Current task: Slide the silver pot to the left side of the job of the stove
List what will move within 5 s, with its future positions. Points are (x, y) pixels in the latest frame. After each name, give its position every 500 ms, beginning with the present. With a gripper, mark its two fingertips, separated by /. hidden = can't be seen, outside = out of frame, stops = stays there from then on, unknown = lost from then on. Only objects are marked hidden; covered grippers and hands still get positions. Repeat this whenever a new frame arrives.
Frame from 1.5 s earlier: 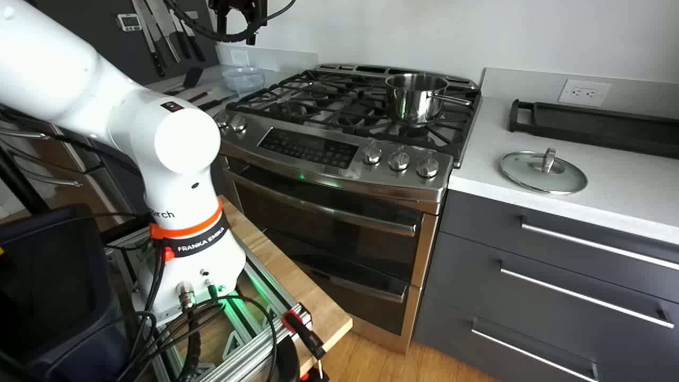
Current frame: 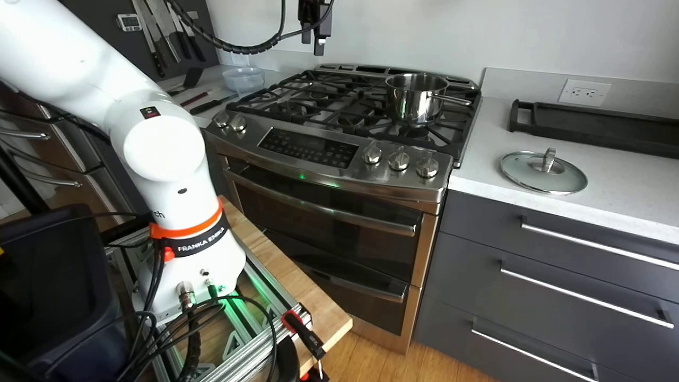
gripper: (319, 56)/(307, 45) (342, 65)/(341, 57) (341, 65)/(347, 57) (361, 72)/(373, 65) (405, 83)/(417, 76) (418, 86)/(436, 80) (426, 96)/(446, 90) (432, 100)/(451, 93) (434, 105)/(451, 98) stops

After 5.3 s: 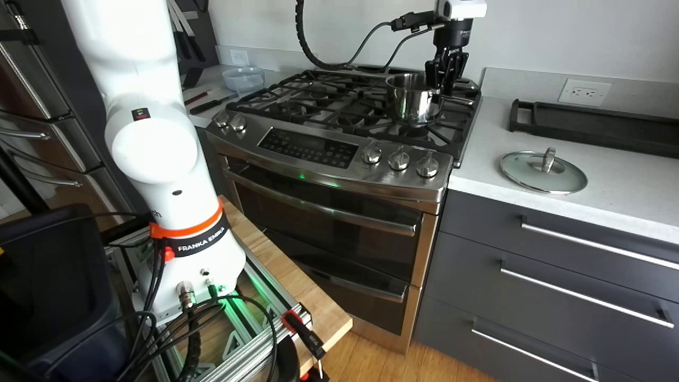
silver pot: (418, 99) (406, 100) (403, 99) (394, 97) (381, 94) (367, 94) (355, 94) (347, 92) (339, 89) (329, 88) (316, 87)
gripper: (437, 103)/(446, 99) (439, 103)/(446, 100) (438, 102)/(445, 99) (428, 99)/(434, 95) (416, 94)/(422, 91) (399, 92)/(403, 89) (389, 91)/(393, 88) (389, 91)/(393, 88) (379, 84)/(382, 81) (361, 80)/(364, 77) (347, 78)/(350, 75)

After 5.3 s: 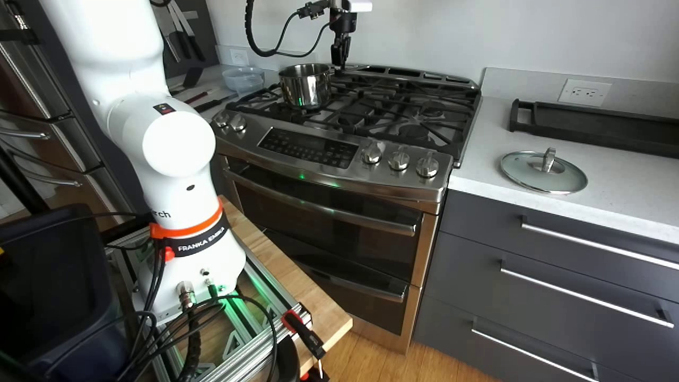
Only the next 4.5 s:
silver pot: (308, 86) (307, 85) (308, 86) (304, 87) (297, 87) (292, 86) (287, 85) stops
gripper: (339, 77)/(341, 74) (338, 76)/(340, 73) (340, 81)/(342, 78) (337, 81)/(339, 77) (330, 80)/(332, 77) (322, 79)/(324, 76) (319, 78)/(321, 75) (321, 73)/(324, 67) (325, 47)/(326, 40) (320, 14)/(317, 9)

